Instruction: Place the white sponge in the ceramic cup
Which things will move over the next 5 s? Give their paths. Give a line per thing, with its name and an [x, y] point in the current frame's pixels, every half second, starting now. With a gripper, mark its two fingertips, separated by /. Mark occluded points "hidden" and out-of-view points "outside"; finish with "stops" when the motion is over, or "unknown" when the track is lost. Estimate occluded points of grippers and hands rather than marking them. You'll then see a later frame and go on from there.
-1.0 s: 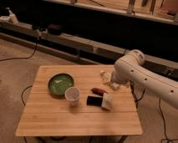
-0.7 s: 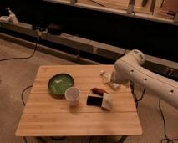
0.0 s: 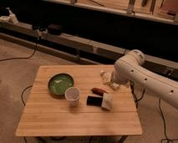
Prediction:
white sponge: [107, 102] [107, 102] [107, 102] [107, 102] [107, 102] [107, 102] [107, 102] [108, 102] [108, 102] [105, 94] [101, 82]
robot's right gripper: [126, 87]/[106, 85] [126, 87]/[106, 85] [126, 87]/[106, 85] [123, 92]/[104, 90] [120, 96]/[102, 94] [118, 100]/[101, 98] [119, 100]/[102, 96] [115, 99]/[104, 97] [112, 97]/[107, 96] [109, 89]/[104, 88] [104, 76]/[99, 76]

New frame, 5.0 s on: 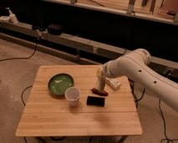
white sponge: [101, 82] [95, 71] [93, 70] [90, 69] [87, 68] [84, 67] [79, 73] [81, 76] [77, 80] [76, 84] [73, 85]
robot's right gripper: [104, 76]/[99, 76] [97, 63]/[92, 64] [96, 61]/[91, 62] [95, 56]/[90, 57] [93, 52]/[88, 54] [86, 58]/[81, 60] [82, 64]/[78, 65] [83, 68]/[79, 69] [79, 72]/[75, 73] [77, 76]/[73, 77] [75, 77]/[68, 80]

